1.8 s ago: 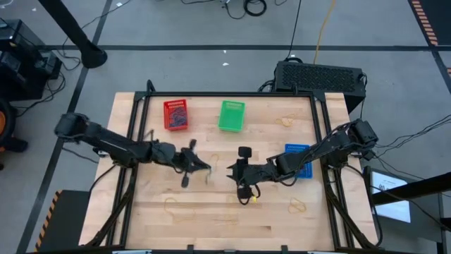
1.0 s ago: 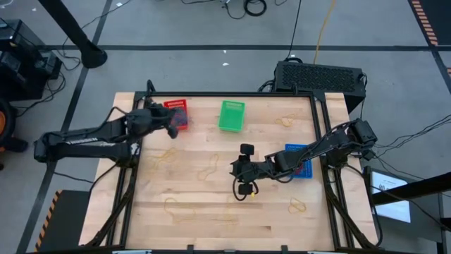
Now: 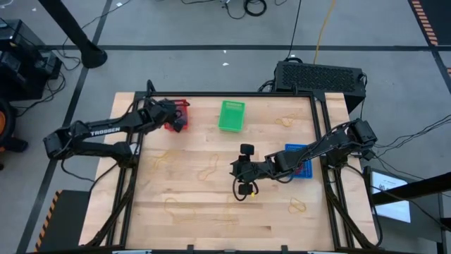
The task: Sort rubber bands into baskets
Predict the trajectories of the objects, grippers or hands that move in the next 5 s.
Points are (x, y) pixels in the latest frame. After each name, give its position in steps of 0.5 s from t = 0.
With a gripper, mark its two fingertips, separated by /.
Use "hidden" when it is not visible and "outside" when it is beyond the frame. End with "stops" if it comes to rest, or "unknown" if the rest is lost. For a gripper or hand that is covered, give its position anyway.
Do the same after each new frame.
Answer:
yellow rubber band: (209, 167) (209, 167) (209, 167) (209, 167) (209, 167) (209, 167) (209, 167) (209, 167) (209, 166) (211, 160) (213, 154)
robot's left gripper: (173, 110)/(176, 112) (175, 119)/(178, 122) (195, 153)/(196, 157) (205, 164)/(206, 169) (209, 168)/(209, 173) (208, 168)/(208, 169) (216, 161)/(216, 161) (211, 161)/(211, 164) (205, 162)/(208, 169) (206, 167)/(207, 168) (215, 154)/(215, 154)
robot's right gripper: (230, 172)/(231, 164) (230, 172)/(231, 164) (231, 172)/(232, 164) (232, 172)/(233, 164) (254, 168)/(256, 161) (257, 171)/(259, 164) (257, 171)/(258, 164) (255, 171)/(256, 164) stops

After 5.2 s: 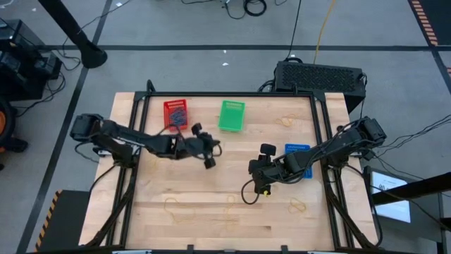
yellow rubber band: (214, 152) (223, 113) (228, 112) (230, 114) stops
yellow rubber band: (162, 155) (162, 155) (162, 155) (162, 155) (162, 155) hidden hidden (162, 155) (162, 155) (172, 151) hidden
robot's left gripper: (219, 141)/(219, 141) (223, 107)/(223, 107) (227, 108)/(227, 108) (224, 109)/(226, 112) (190, 145)/(191, 150) (165, 152)/(167, 156) (167, 149)/(170, 153) (164, 147)/(167, 151) (167, 152)/(167, 152) (181, 145)/(181, 145) (214, 130)/(214, 130)

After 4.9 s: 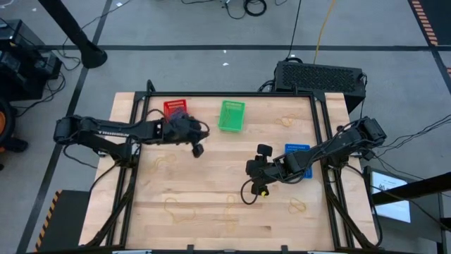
yellow rubber band: hidden (226, 112) (230, 117) stops
robot's left gripper: (209, 134)/(209, 134) (225, 107)/(225, 107) (230, 110)/(230, 111) (228, 111)/(231, 115) (220, 130)/(221, 135) (208, 173)/(206, 180) (206, 155)/(205, 162) (205, 144)/(204, 152) (205, 145)/(204, 153) (205, 144)/(204, 152) (205, 137)/(205, 145)
robot's right gripper: (248, 172)/(249, 165) (248, 172)/(249, 165) (250, 172)/(251, 165) (250, 172)/(251, 165) (250, 172)/(251, 165) (268, 155)/(270, 150) (282, 125)/(285, 120) (282, 125)/(284, 121) (284, 127)/(285, 127) (280, 117)/(280, 117) (244, 111)/(244, 111)

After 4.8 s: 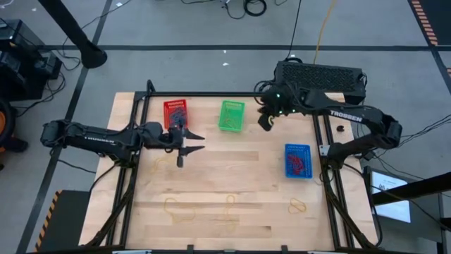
yellow rubber band: (297, 205) (297, 205) (297, 205) (297, 205) (297, 205) (297, 205) hidden hidden hidden hidden (249, 195)
robot's left gripper: (205, 139)/(205, 147) (205, 138)/(205, 145) (205, 138)/(205, 145) (204, 139)/(204, 146) (201, 162)/(197, 169) (199, 174)/(194, 181) (211, 183)/(207, 190) (219, 186)/(215, 193) (219, 186)/(215, 193) (219, 186)/(214, 193) (226, 189)/(222, 196)
robot's right gripper: (259, 112)/(259, 112) (233, 113)/(233, 113) (232, 116)/(232, 116) (234, 115)/(236, 112) (240, 138)/(241, 134) (264, 198)/(264, 194) (293, 217)/(293, 211) (298, 211)/(298, 206) (300, 207)/(300, 205) (285, 200)/(285, 200) (254, 194)/(254, 194)

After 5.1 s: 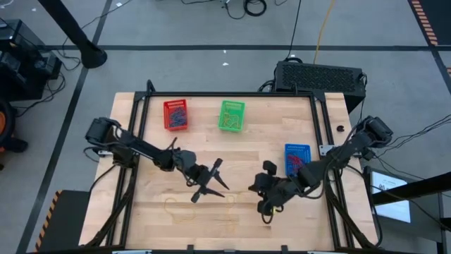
yellow rubber band: (249, 195) (242, 186) (241, 183) (240, 183) (236, 146) (234, 114) (233, 117) (232, 120) stops
robot's left gripper: (229, 190)/(224, 197) (239, 181)/(236, 189) (239, 172)/(238, 179) (238, 177)/(238, 177) (238, 135)/(238, 135) (234, 104)/(234, 104) (233, 107)/(233, 108) (229, 110)/(232, 113) (221, 128)/(222, 132) (187, 186)/(186, 193) (179, 203)/(177, 210)
robot's right gripper: (250, 190)/(250, 190) (244, 179)/(244, 179) (243, 176)/(243, 176) (244, 175)/(244, 175) (247, 167)/(248, 162) (248, 163)/(249, 157) (247, 163)/(249, 157) (247, 163)/(249, 157) (248, 163)/(250, 158) (248, 173)/(249, 168) (245, 174)/(246, 169)

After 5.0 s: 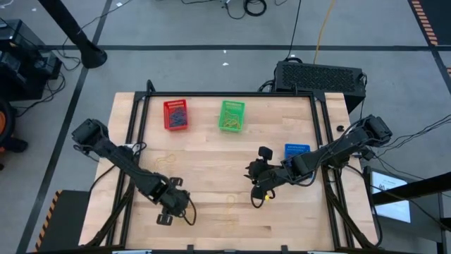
yellow rubber band: (179, 210) (179, 210) (179, 210) (186, 200) (201, 167) (221, 123) (230, 116) stops
robot's left gripper: (179, 203)/(177, 210) (179, 201)/(177, 208) (178, 202)/(177, 204) (186, 197)/(186, 197) (205, 155)/(205, 155) (219, 115)/(219, 115) (228, 107)/(228, 107) (230, 111)/(230, 111) (227, 112)/(229, 116) (199, 134)/(199, 140) (166, 160)/(167, 166)
robot's right gripper: (245, 174)/(246, 169) (245, 175)/(246, 169) (245, 175)/(246, 169) (245, 174)/(246, 169) (245, 174)/(246, 169) (245, 169)/(246, 163) (246, 148)/(248, 142) (250, 144)/(253, 140) (252, 140)/(254, 135) (250, 143)/(252, 138) (245, 148)/(247, 143)

